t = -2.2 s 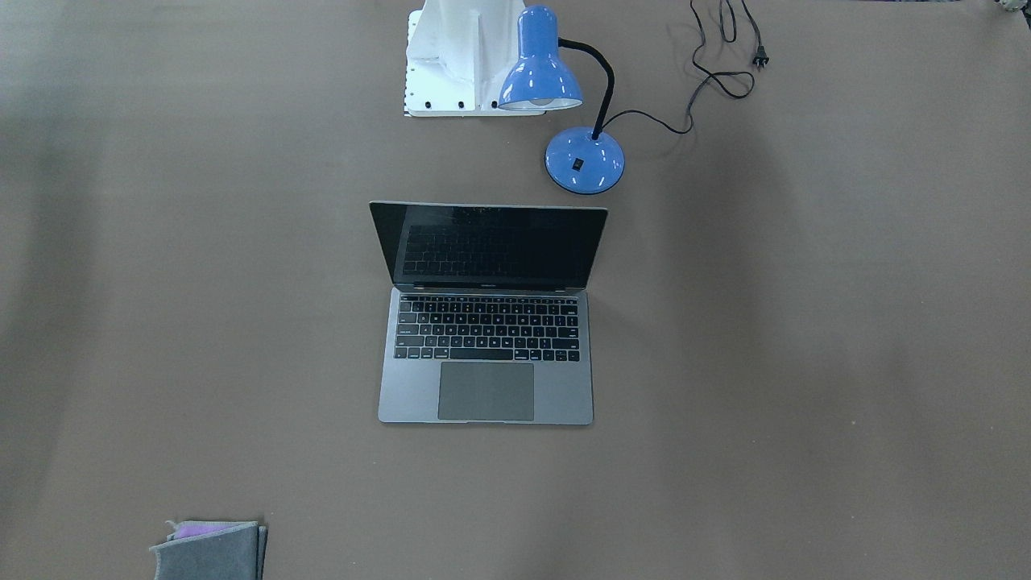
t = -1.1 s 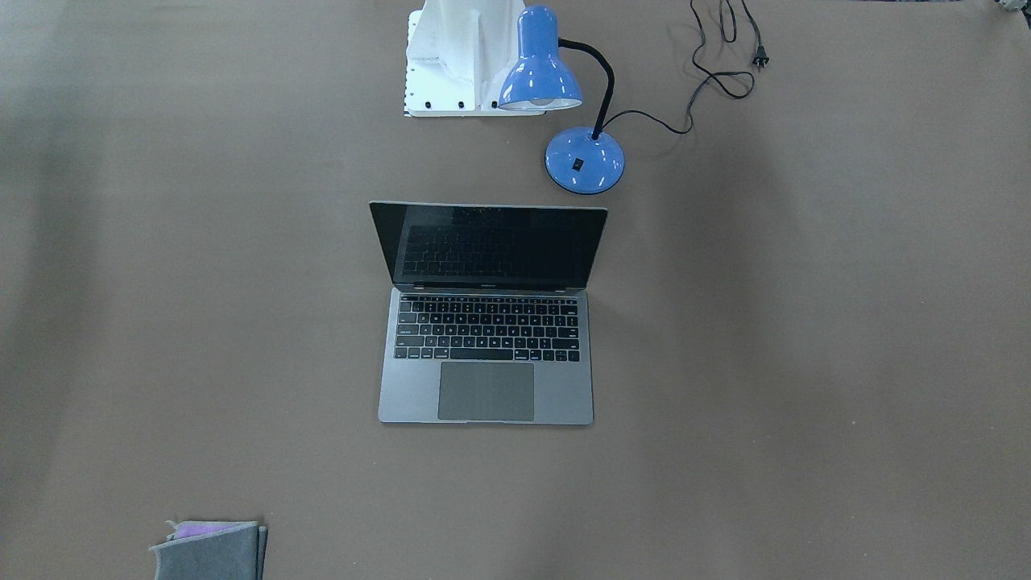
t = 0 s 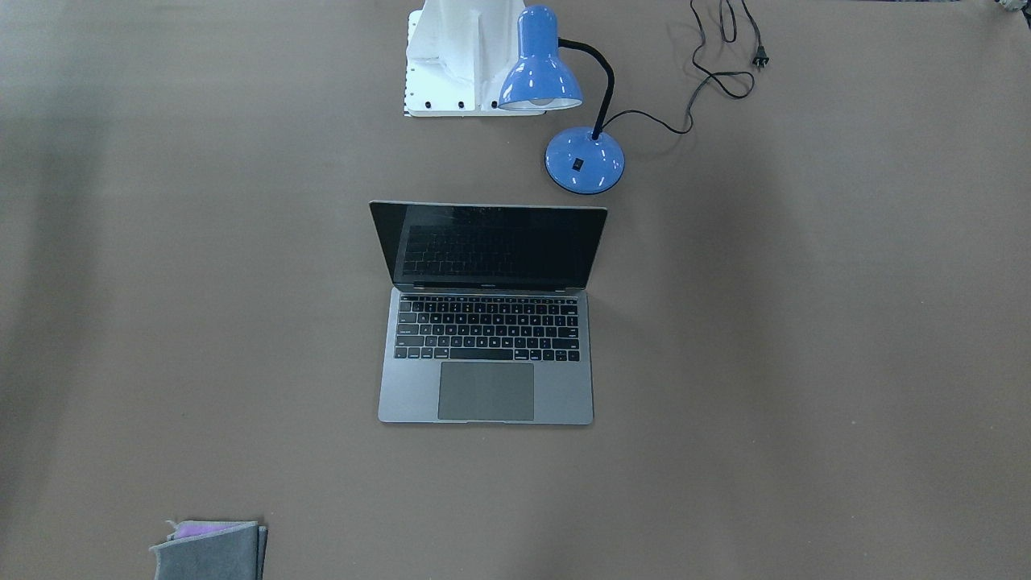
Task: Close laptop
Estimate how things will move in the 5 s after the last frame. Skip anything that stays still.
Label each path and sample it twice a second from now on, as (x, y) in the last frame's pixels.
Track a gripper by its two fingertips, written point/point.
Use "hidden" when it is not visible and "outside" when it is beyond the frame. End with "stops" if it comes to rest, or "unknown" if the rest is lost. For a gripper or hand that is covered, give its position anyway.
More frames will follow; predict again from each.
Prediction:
robot's left gripper: outside outside (949, 266)/(889, 226) (781, 248)/(738, 209) (680, 219)/(673, 212) (609, 200)/(609, 200) (586, 194)/(586, 194) (572, 188)/(572, 188) (577, 199)/(577, 199) (593, 221)/(593, 221) (588, 240)/(588, 240)
robot's right gripper: outside outside (63, 212)/outside (190, 186)/(151, 209) (278, 154)/(272, 159) (344, 155)/(344, 155) (390, 165)/(390, 165) (385, 179)/(385, 179) (374, 191)/(374, 191) (388, 196)/(388, 196) (391, 222)/(391, 222)

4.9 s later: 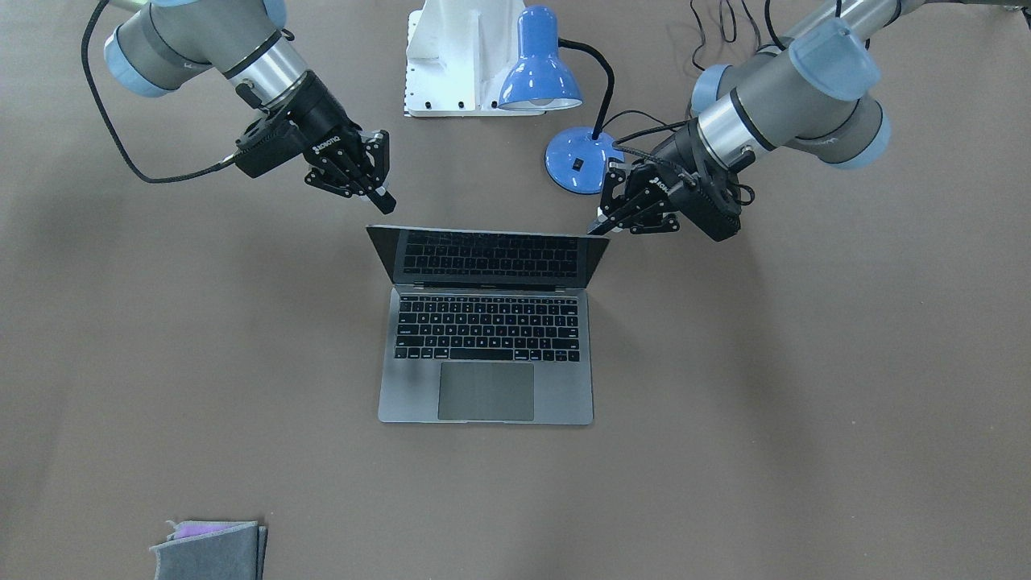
silver laptop: (488, 325) (488, 335) (487, 345) (487, 353) stops
robot's left gripper: (589, 235)/(589, 235) (587, 255)/(587, 255) (588, 284)/(588, 284) (588, 325)/(588, 325) (595, 361)/(595, 361) (581, 375)/(581, 375) (567, 363)/(567, 363) (593, 326)/(591, 325) (723, 304)/(678, 292) (926, 273)/(854, 255) outside/(1012, 214)
robot's right gripper: (391, 211)/(391, 211) (382, 261)/(382, 261) (381, 302)/(381, 302) (379, 329)/(379, 329) (377, 346)/(377, 346) (378, 358)/(378, 358) (382, 352)/(382, 352) (331, 343)/(326, 343) (222, 316)/(172, 316) (14, 281)/outside outside

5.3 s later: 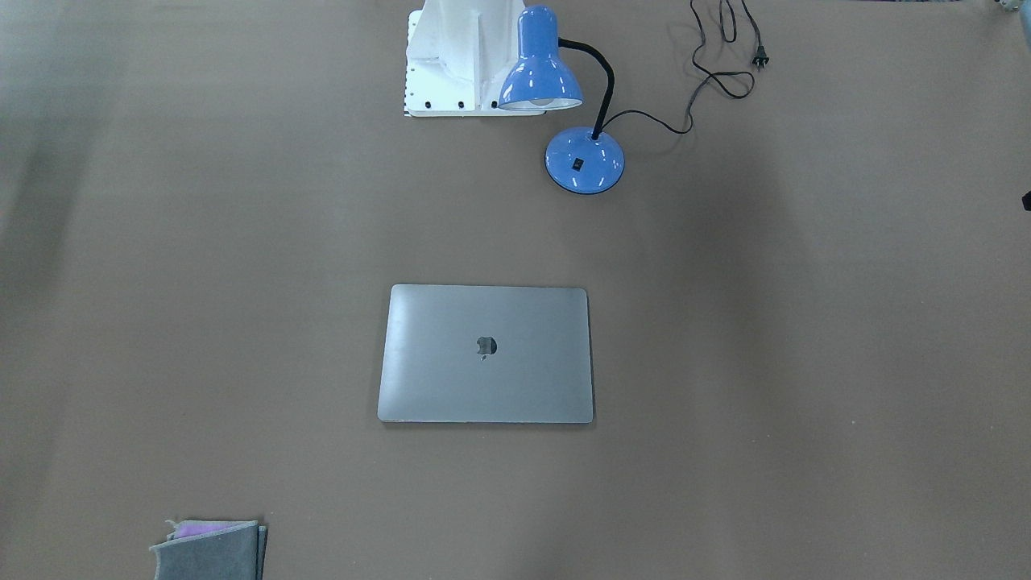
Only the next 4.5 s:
robot's left gripper: outside/(1019, 189) outside/(1011, 168) outside/(1005, 162) outside/(1011, 155) stops

